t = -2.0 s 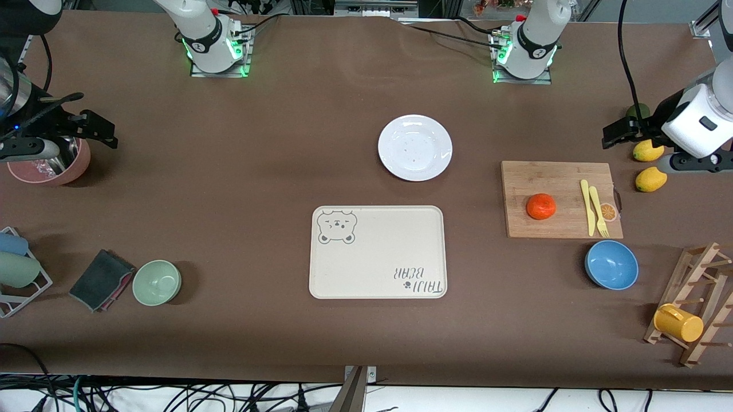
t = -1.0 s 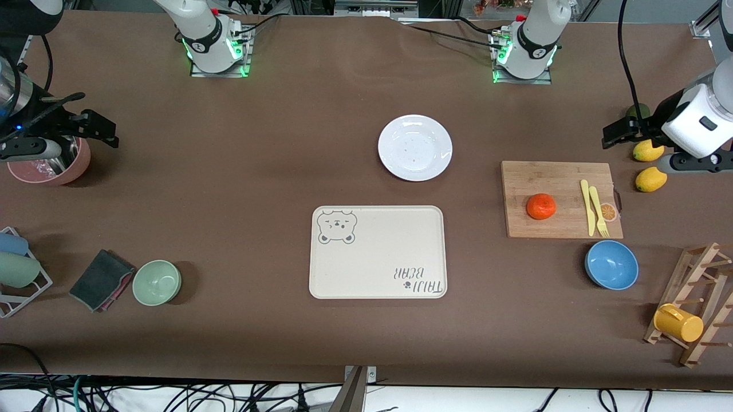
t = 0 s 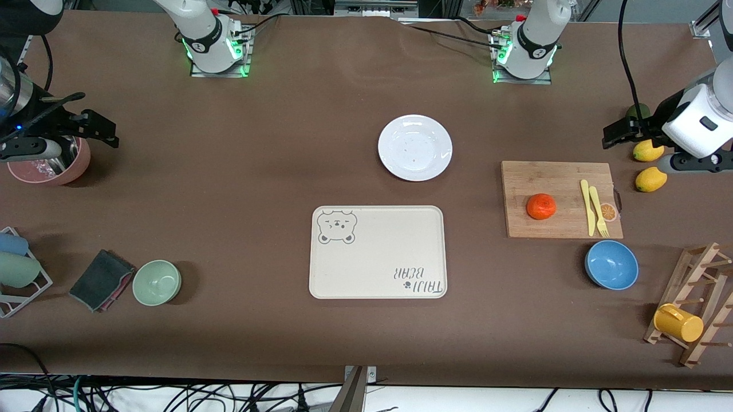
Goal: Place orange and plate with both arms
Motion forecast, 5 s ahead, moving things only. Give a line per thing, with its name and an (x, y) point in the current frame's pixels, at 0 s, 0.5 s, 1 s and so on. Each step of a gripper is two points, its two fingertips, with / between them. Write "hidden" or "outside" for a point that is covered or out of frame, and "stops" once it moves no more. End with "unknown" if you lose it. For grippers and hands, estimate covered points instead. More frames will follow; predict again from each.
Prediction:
robot's left gripper: (606, 144)/(651, 143) (607, 144)/(651, 143) (607, 144)/(651, 143) (607, 144)/(651, 143) (604, 147)/(649, 146) (583, 167)/(624, 166) (544, 191)/(580, 191) (534, 196)/(566, 198) (532, 199)/(562, 200) (529, 199)/(558, 201) (527, 202)/(555, 204)

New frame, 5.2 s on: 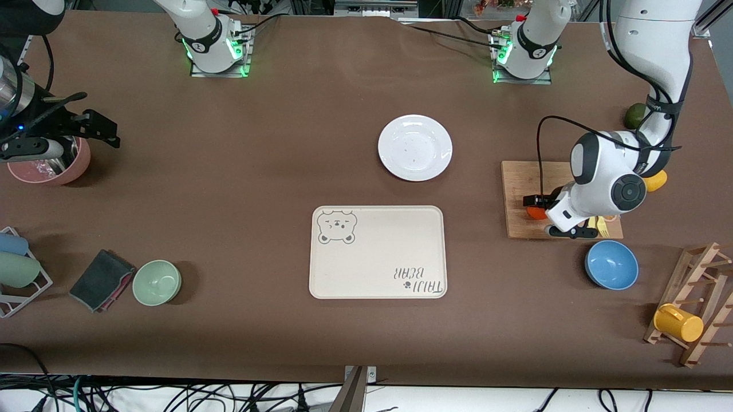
orange: (541, 206) (541, 206) (541, 206) (541, 208) (523, 205) (482, 185) (442, 163) hidden hidden hidden (415, 150)
robot's left gripper: (526, 203)/(555, 204) (526, 205)/(555, 207) (527, 206)/(552, 207) (529, 208)/(551, 209) (510, 205)/(532, 205) (468, 187)/(491, 185) (426, 165)/(448, 162) (409, 153)/(430, 151) (404, 152)/(424, 149) (403, 155)/(430, 151) (443, 172)/(474, 167)

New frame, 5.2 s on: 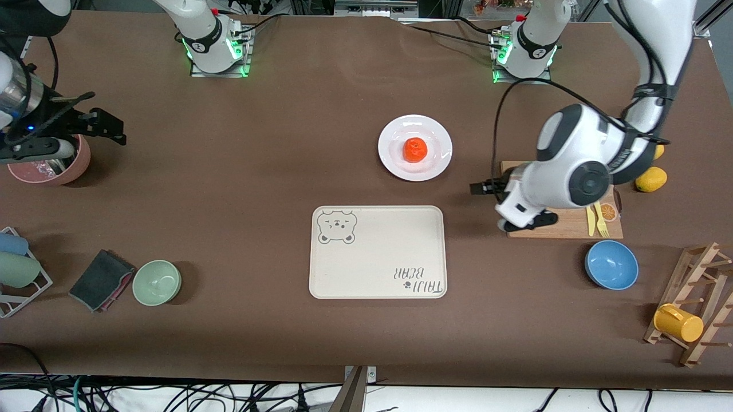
orange: (415, 150) (415, 150) (415, 150) (415, 150) (415, 150) (415, 150) (415, 150) (416, 150) (419, 150) (417, 156) (409, 191)
white plate: (415, 148) (415, 148) (415, 148) (415, 148) (415, 148) (415, 148) (415, 148) (416, 148) (418, 148) (417, 154) (409, 189)
robot's left gripper: (474, 185)/(506, 180) (509, 199)/(544, 194) (562, 199)/(600, 194) (594, 164)/(637, 158) (603, 162)/(646, 160) stops
robot's right gripper: (80, 144)/(123, 141) (138, 147)/(176, 138) (218, 149)/(248, 139) (312, 163)/(337, 156) (372, 159)/(393, 156) (375, 165)/(393, 159) (379, 160)/(392, 154) (388, 154)/(392, 152) (390, 153)/(391, 152) (389, 156)/(390, 156) (382, 186)/(383, 186)

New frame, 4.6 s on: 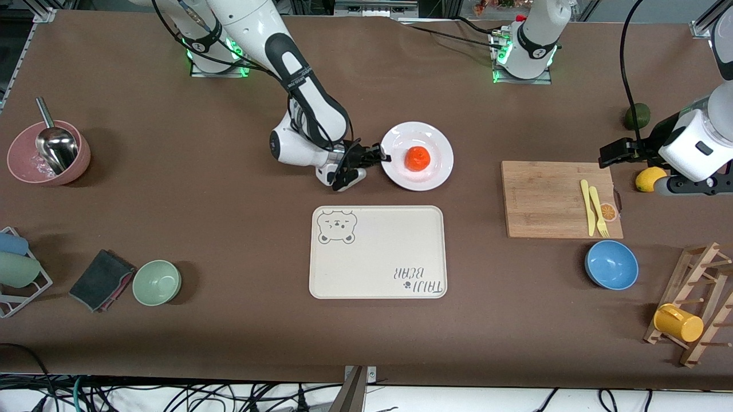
orange: (417, 158) (406, 200) (396, 243) (396, 253) stops
white plate: (417, 156) (406, 198) (396, 240) (395, 251) stops
robot's right gripper: (388, 160)/(389, 160) (378, 196)/(379, 196) (362, 241)/(363, 241) (360, 247)/(364, 245) (335, 255)/(354, 240) (292, 250)/(314, 230) (214, 230)/(241, 204) (142, 168)/(181, 150) (103, 147)/(142, 145) (86, 139)/(127, 137) (83, 141)/(125, 140)

